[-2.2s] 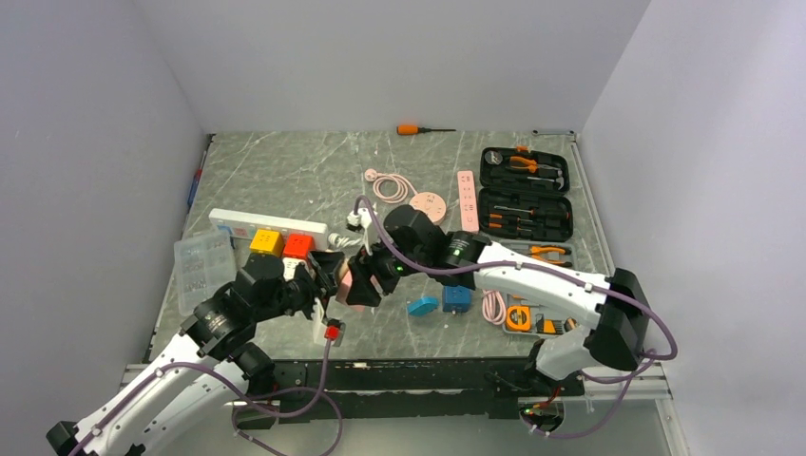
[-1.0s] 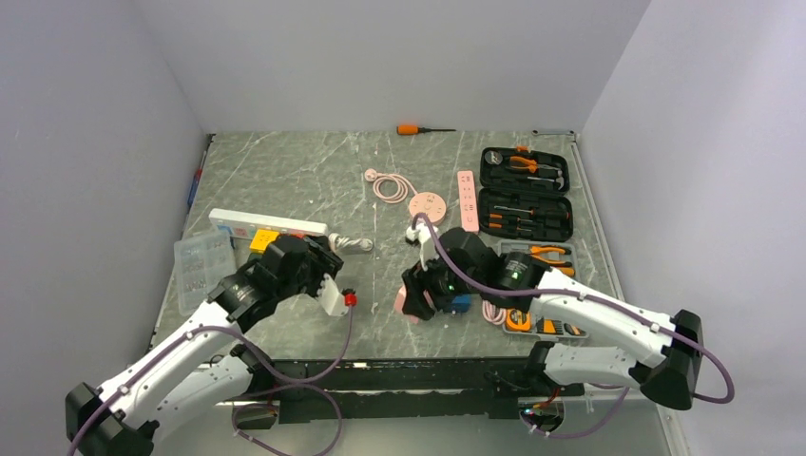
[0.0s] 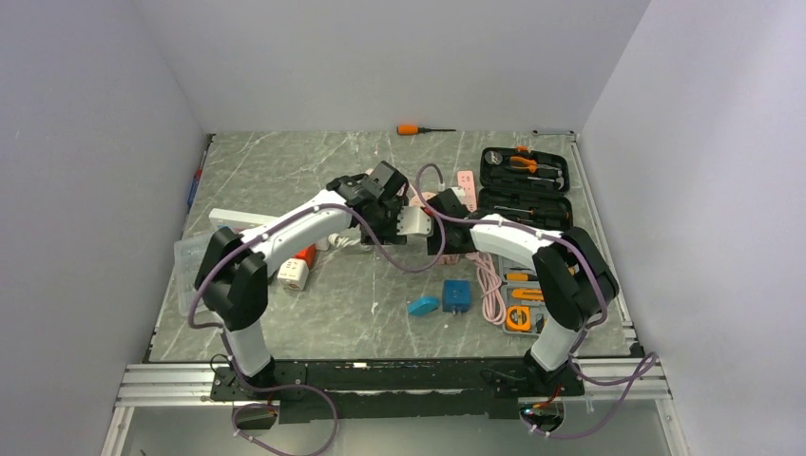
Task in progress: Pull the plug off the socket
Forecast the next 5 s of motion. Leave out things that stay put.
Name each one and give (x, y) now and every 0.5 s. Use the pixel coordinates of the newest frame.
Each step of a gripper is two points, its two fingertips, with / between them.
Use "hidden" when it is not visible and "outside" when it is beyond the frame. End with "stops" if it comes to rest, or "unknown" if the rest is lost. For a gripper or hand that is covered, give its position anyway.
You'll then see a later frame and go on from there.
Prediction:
white power strip: (268, 228) (268, 228) (268, 228) (268, 228) (268, 228) (268, 228) (268, 228) (268, 228) (268, 228) (268, 228) (294, 229)
yellow cube plug: hidden hidden hidden hidden (266, 243) hidden (266, 243) (266, 243) (266, 243) (266, 243) (287, 243)
red cube plug: (298, 248) (298, 248) (298, 248) hidden (298, 248) (298, 248) (298, 248) (298, 248) (298, 248) (298, 248) (315, 255)
robot's left gripper: (379, 218)/(378, 240) (391, 234)/(394, 254) (433, 223)/(434, 244) (430, 226)/(433, 246) (392, 202)/(400, 222) (395, 240)/(404, 255) (405, 246)/(419, 270) (302, 150)/(330, 169) (239, 216)/(265, 218) (239, 228)/(267, 233) (237, 233)/(266, 237)
robot's right gripper: (435, 250)/(457, 248) (428, 230)/(463, 233) (459, 213)/(496, 219) (483, 229)/(521, 240) (482, 232)/(519, 242) (498, 206)/(536, 220) (498, 209)/(537, 223) (463, 201)/(501, 207) (345, 222)/(376, 205) (336, 248)/(356, 229) (354, 262)/(357, 259)

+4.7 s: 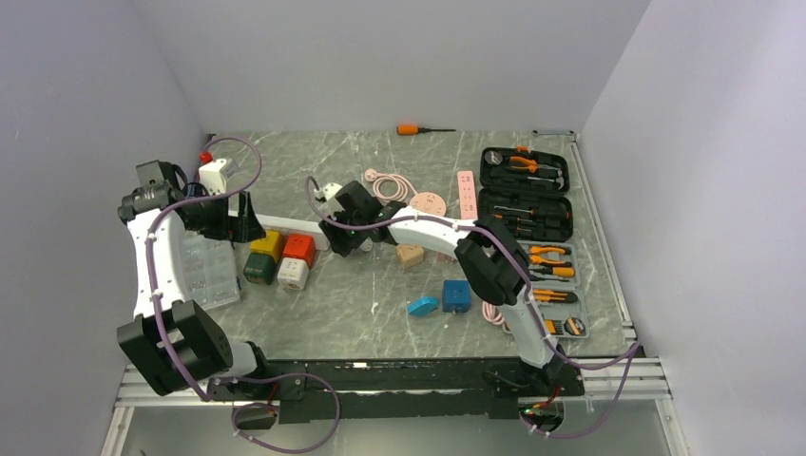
white power strip: (268, 228) (318, 230) (330, 234) (335, 236) (335, 236) (335, 236) (344, 242) (354, 252) stops
yellow cube plug: (266, 243) (306, 243) (316, 247) (320, 248) (320, 248) (320, 248) (328, 253) (335, 263) stops
dark green cube plug: (259, 268) (288, 262) (295, 262) (298, 262) (298, 262) (298, 262) (306, 267) (313, 276) stops
red cube plug: (298, 248) (331, 261) (336, 270) (338, 273) (338, 273) (338, 273) (344, 279) (351, 292) stops
white cube plug: (292, 273) (315, 281) (316, 285) (316, 287) (316, 287) (316, 287) (322, 293) (327, 305) stops
light blue flat adapter: (423, 305) (423, 305) (429, 323) (432, 330) stops
robot's left gripper: (236, 228)/(265, 233) (237, 232)/(267, 236) (249, 238)/(277, 245) (253, 242)/(281, 251) (257, 244)/(285, 253) (265, 243)/(292, 256) (268, 242)/(295, 256) (283, 243)/(308, 259) (280, 239)/(305, 259) (279, 242)/(304, 262) (278, 233)/(302, 258)
robot's right gripper: (335, 251)/(347, 239) (373, 278)/(377, 274) (375, 311)/(398, 294) (347, 225)/(371, 213) (343, 257)/(361, 245) (336, 254)/(355, 243) (339, 251)/(348, 246) (349, 271)/(375, 259) (326, 216)/(355, 208) (332, 243)/(354, 235) (339, 238)/(349, 235)

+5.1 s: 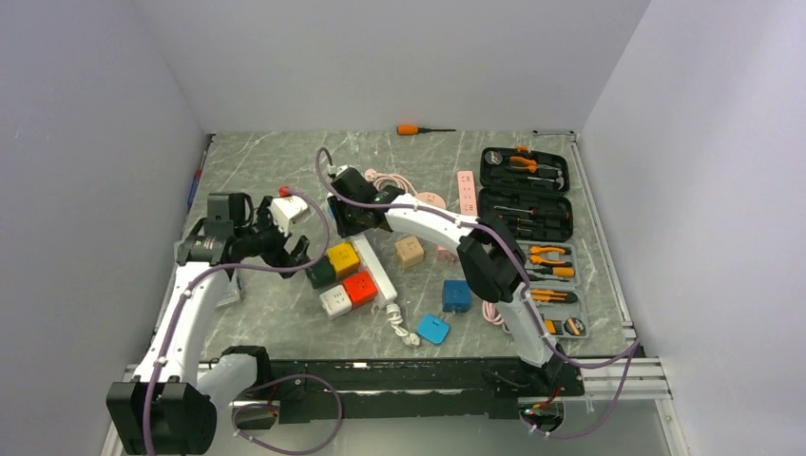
white power strip: (361, 251) (344, 251) (346, 251) (347, 252) (347, 253) (347, 255) (345, 256) (342, 256) (347, 258) (367, 262) (385, 265)
yellow cube plug: (343, 260) (326, 260) (329, 256) hidden hidden hidden hidden hidden hidden hidden hidden
dark green cube plug: (320, 272) (302, 270) hidden hidden hidden hidden hidden hidden hidden hidden hidden
red cube plug: (359, 288) (340, 292) (340, 290) (339, 292) (338, 295) (337, 297) (335, 298) (332, 300) (337, 301) (357, 300) (375, 299)
white cube plug: (335, 301) (315, 302) (315, 300) (314, 301) (312, 303) (311, 305) (309, 307) (306, 308) (309, 308) (330, 307) (349, 306)
robot's left gripper: (287, 233)/(309, 260) (298, 238)/(319, 272) (307, 241)/(320, 279) (318, 245)/(326, 282) (317, 243)/(325, 279) (324, 251)/(328, 274) (321, 253)/(327, 277) (318, 253)/(324, 277) (316, 254)/(323, 278) (314, 228)/(323, 253) (304, 259)/(312, 282)
robot's right gripper: (340, 233)/(349, 229) (323, 227)/(334, 222) (326, 225)/(337, 221) (326, 227)/(337, 223) (327, 228)/(338, 224) (329, 229)/(341, 226) (326, 233)/(338, 230) (316, 240)/(337, 236) (327, 239)/(338, 237) (356, 235)/(366, 234) (373, 244)/(384, 242)

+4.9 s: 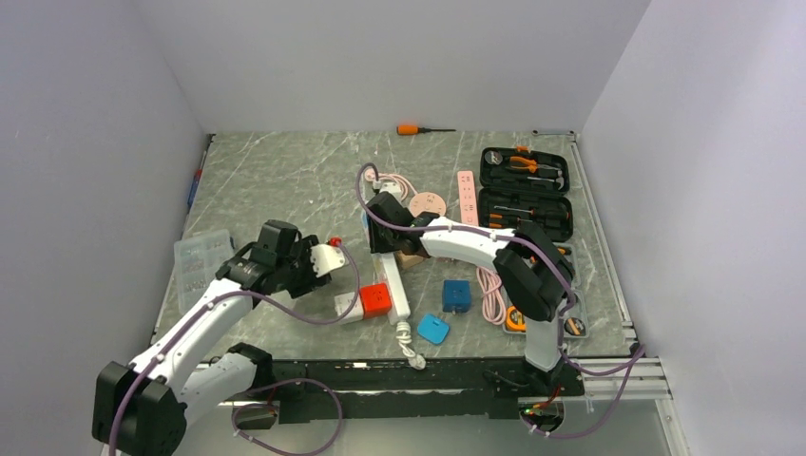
white power strip: (385, 265) (385, 265) (385, 265) (376, 258) (373, 257) (374, 257) (372, 256) (369, 251) (366, 245) (362, 239) (358, 232)
white cube plug: (349, 306) (349, 306) (349, 306) (337, 302) (333, 302) (335, 302) (331, 302) hidden hidden hidden hidden
robot's left gripper: (306, 259)/(313, 281) (308, 273)/(318, 293) (304, 265)/(321, 296) (334, 232)/(344, 270) (353, 270)/(357, 308) (356, 281)/(359, 318) (360, 278)/(364, 314) (360, 283)/(363, 306) (354, 274)/(357, 298) (351, 272)/(354, 296) (344, 261)/(346, 286)
robot's right gripper: (372, 244)/(383, 243) (372, 241)/(383, 240) (372, 242)/(383, 240) (363, 236)/(374, 235) (360, 235)/(371, 234) (362, 234)/(373, 233) (360, 235)/(370, 234) (363, 235)/(373, 235) (348, 248)/(371, 248) (354, 247)/(364, 248) (347, 237)/(357, 237)

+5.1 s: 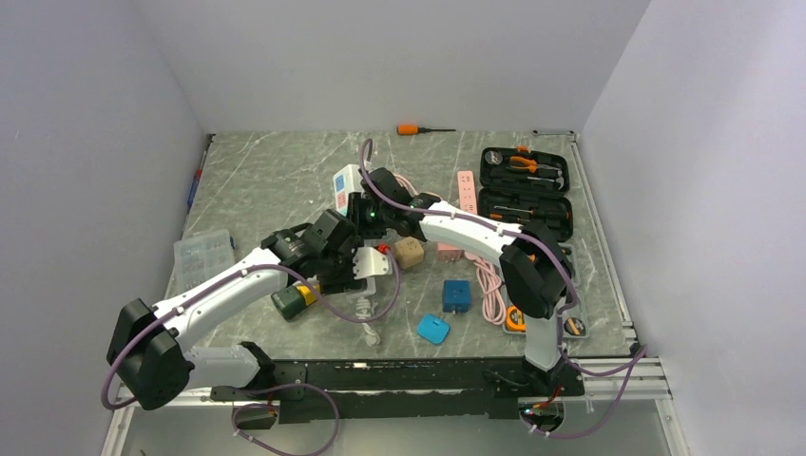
white power strip: (356, 231) (353, 232) (349, 233) (362, 234) (378, 226) (366, 207) stops
robot's left gripper: (342, 260)/(343, 285) (341, 262)/(342, 287) (338, 267)/(339, 291) (332, 263)/(332, 288) (336, 267)/(334, 294) (333, 282)/(332, 308) (342, 293)/(343, 317) (362, 289)/(366, 311) (378, 297)/(380, 321) (378, 277)/(380, 312) (299, 214)/(320, 248)
robot's right gripper: (345, 236)/(355, 236) (341, 237)/(352, 236) (340, 242)/(350, 241) (342, 238)/(352, 236) (375, 236)/(385, 234) (360, 205)/(369, 206) (353, 196)/(381, 201) (394, 170)/(424, 175) (418, 220)/(443, 231) (424, 215)/(450, 221) (388, 239)/(418, 231)

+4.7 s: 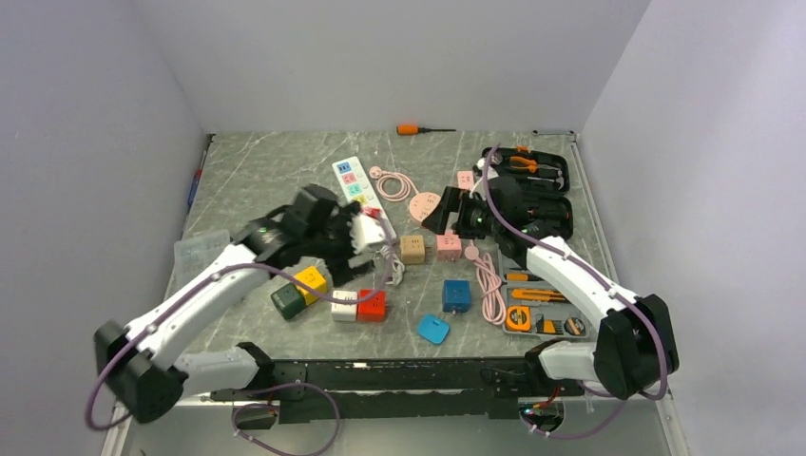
yellow cube plug: (310, 283) (310, 283) (310, 283) (310, 283) (304, 283) (301, 305) (301, 304) (301, 301) (300, 301) (300, 298) (315, 268)
dark green cube plug: (288, 301) (288, 301) (288, 301) (288, 301) (285, 300) (277, 308) (277, 306) (277, 306) (277, 306) (276, 301) (292, 265)
robot's left gripper: (356, 235)/(365, 274) (278, 236)/(302, 266) (246, 233)/(277, 258) (234, 227)/(265, 240) (235, 228)/(265, 240) (236, 229)/(265, 241) (234, 229)/(264, 242) (234, 230)/(264, 243) (236, 230)/(265, 242) (238, 228)/(265, 240) (249, 221)/(273, 244)
robot's right gripper: (423, 223)/(451, 226) (359, 252)/(388, 234) (336, 280)/(347, 247) (314, 295)/(316, 259) (308, 298)/(305, 263) (317, 320)/(312, 285) (304, 310)/(301, 272) (305, 319)/(300, 283) (304, 319)/(302, 286) (303, 313)/(302, 290) (316, 288)/(321, 264)

